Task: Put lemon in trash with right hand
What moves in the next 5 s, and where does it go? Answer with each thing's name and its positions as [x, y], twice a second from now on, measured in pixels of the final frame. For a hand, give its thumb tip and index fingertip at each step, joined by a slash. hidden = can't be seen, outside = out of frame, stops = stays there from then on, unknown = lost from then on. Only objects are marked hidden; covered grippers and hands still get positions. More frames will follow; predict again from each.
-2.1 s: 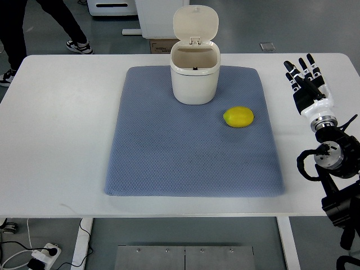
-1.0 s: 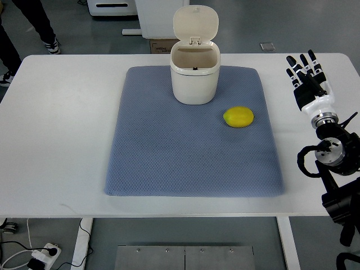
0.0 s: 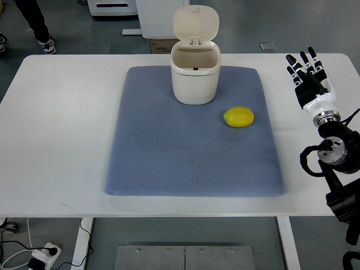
yellow lemon: [238, 117] [238, 117] [238, 117] [238, 117] [238, 117] [238, 117] [238, 117] [240, 119] [239, 118] [239, 111] [244, 84]
black and white robot hand: [299, 72]/[310, 48] [296, 82]/[308, 52] [281, 93]/[296, 59] [259, 106]/[275, 70] [237, 119]/[255, 80] [234, 124]/[249, 88] [232, 128]/[242, 97] [234, 127]/[237, 104] [233, 125]/[237, 106] [233, 119]/[237, 99] [237, 93]/[241, 71]

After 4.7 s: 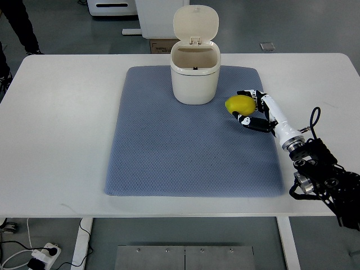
yellow lemon: [241, 105] [247, 68] [249, 35] [227, 27] [207, 30] [198, 37] [198, 43] [201, 48] hidden hidden hidden
black and white robot hand: [234, 113]/[238, 93] [240, 77]/[243, 55] [242, 46]/[243, 21] [221, 39]/[218, 13] [202, 43]/[197, 17] [193, 51]/[187, 26] [193, 56]/[187, 32] [197, 61]/[192, 37] [197, 65]/[194, 27] [200, 68]/[197, 17] [216, 71]/[214, 18]

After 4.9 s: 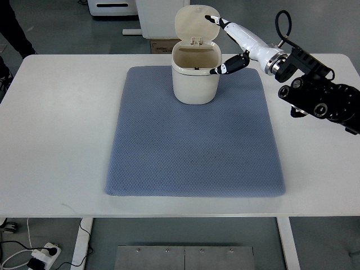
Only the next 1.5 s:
black and white robot hand: [211, 72]/[206, 17] [234, 66]/[240, 22] [257, 60]/[275, 26] [271, 57]/[296, 29]

